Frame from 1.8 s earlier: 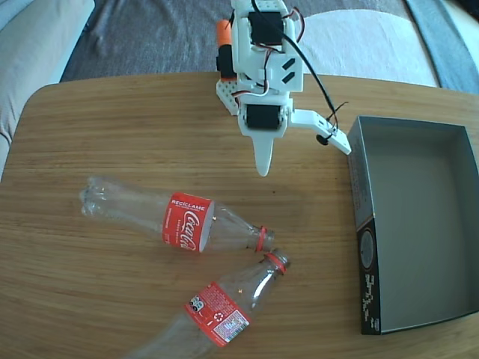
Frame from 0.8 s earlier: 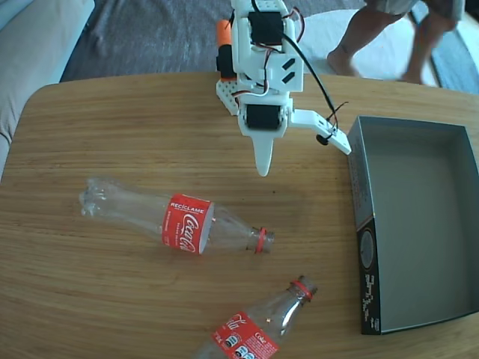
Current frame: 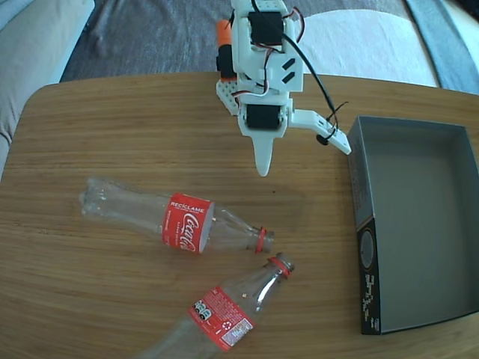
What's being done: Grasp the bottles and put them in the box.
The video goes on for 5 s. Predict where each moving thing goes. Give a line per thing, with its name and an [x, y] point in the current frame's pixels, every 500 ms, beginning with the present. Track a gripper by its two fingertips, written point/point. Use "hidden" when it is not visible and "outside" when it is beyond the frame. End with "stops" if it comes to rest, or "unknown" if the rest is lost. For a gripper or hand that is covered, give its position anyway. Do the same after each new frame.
clear Coca-Cola bottle: [207, 328] [213, 335] [232, 352] [215, 337] [214, 337] [228, 348] [233, 352] [222, 343] [217, 338] [225, 346] [222, 343]
gripper: [267, 173]/[267, 173] [267, 173]/[267, 173] [257, 173]/[257, 173] [241, 166]/[240, 166] [240, 160]/[239, 161] [235, 172]/[235, 173] [204, 151]/[205, 198] [245, 159]/[275, 208] [261, 199]/[293, 251] [265, 235]/[296, 286] [276, 260]/[310, 310]

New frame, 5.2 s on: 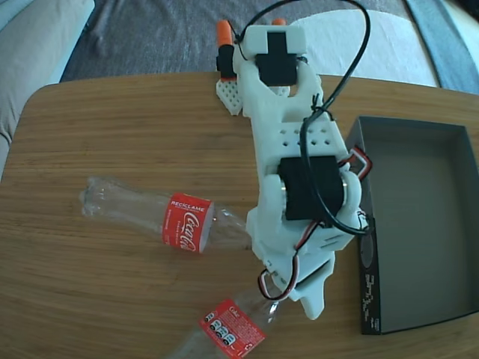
clear Coca-Cola bottle: [219, 340] [223, 343] [225, 346] [221, 342] [215, 341] [213, 342] [211, 344] [210, 349] [260, 333] [330, 294] [369, 258]
gripper: [276, 264]/[310, 314] [281, 264]/[313, 310] [283, 276]/[316, 321] [276, 280]/[305, 323] [272, 276]/[299, 318] [274, 276]/[285, 291] [274, 273]/[284, 288] [278, 276]/[290, 293] [313, 257]/[330, 274] [364, 185]/[386, 195] [372, 146]/[395, 151]

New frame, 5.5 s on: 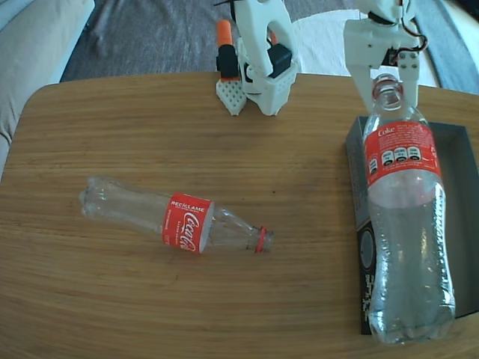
clear Coca-Cola bottle: [409, 221] [428, 210] [429, 214] [430, 215] [429, 207] [429, 199] [425, 197] [423, 209] [427, 210] [428, 210] [425, 216]
gripper: [379, 116]/[401, 119] [387, 108]/[407, 109] [385, 116]/[404, 118] [392, 122]/[411, 125] [395, 117]/[413, 119] [385, 109]/[402, 110] [377, 108]/[393, 110] [382, 122]/[397, 125] [394, 122]/[410, 126] [401, 126]/[416, 130] [401, 131]/[415, 137]

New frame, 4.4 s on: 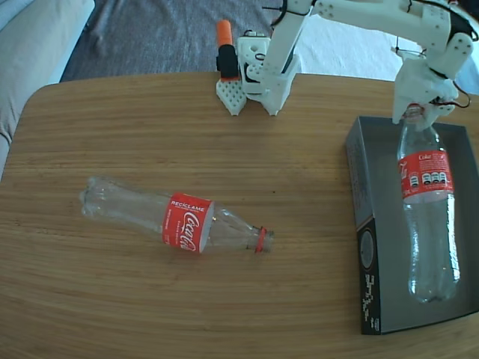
clear Coca-Cola bottle: [428, 209] [426, 215] [418, 218] [415, 214] [412, 215] [407, 221] [404, 226] [404, 227] [405, 229] [408, 229] [404, 228]
gripper: [398, 123]/[414, 128] [401, 130]/[416, 136] [398, 132]/[412, 139] [391, 131]/[405, 138] [389, 131]/[403, 137] [389, 138]/[403, 144] [389, 141]/[402, 148] [395, 141]/[417, 152] [396, 141]/[425, 154] [428, 156]/[469, 172] [389, 193]/[432, 233]

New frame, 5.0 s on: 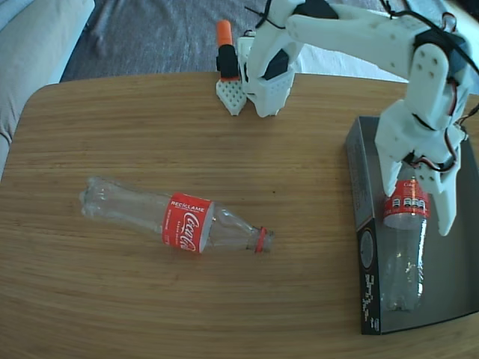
gripper: [394, 194]/[438, 232] [346, 155]/[371, 203] [323, 142]/[333, 190] [325, 154]/[332, 202] [303, 180]/[296, 229] [300, 194]/[289, 241] [283, 205]/[265, 250] [263, 214]/[245, 259] [264, 227]/[247, 274] [262, 223]/[246, 268] [259, 221]/[245, 257]

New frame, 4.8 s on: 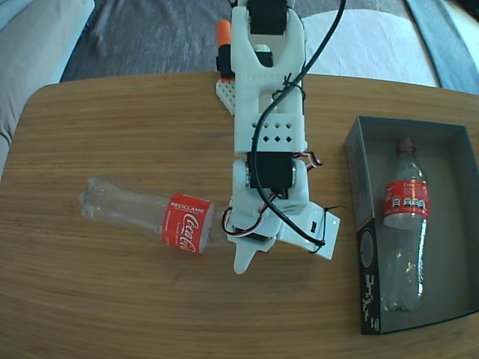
clear Coca-Cola bottle: [171, 218] [173, 205] [181, 210] [195, 240] [375, 223] [466, 166] [475, 169] [473, 188] [470, 200] [465, 200] [462, 205]
gripper: [259, 221]/[241, 265] [260, 222]/[254, 236] [260, 218]/[254, 233] [306, 226]/[311, 242] [426, 131]/[444, 134] [440, 71]/[453, 69] [447, 111]/[460, 110] [446, 131]/[459, 132] [445, 120]/[458, 120] [439, 125]/[451, 126] [434, 133]/[446, 135]

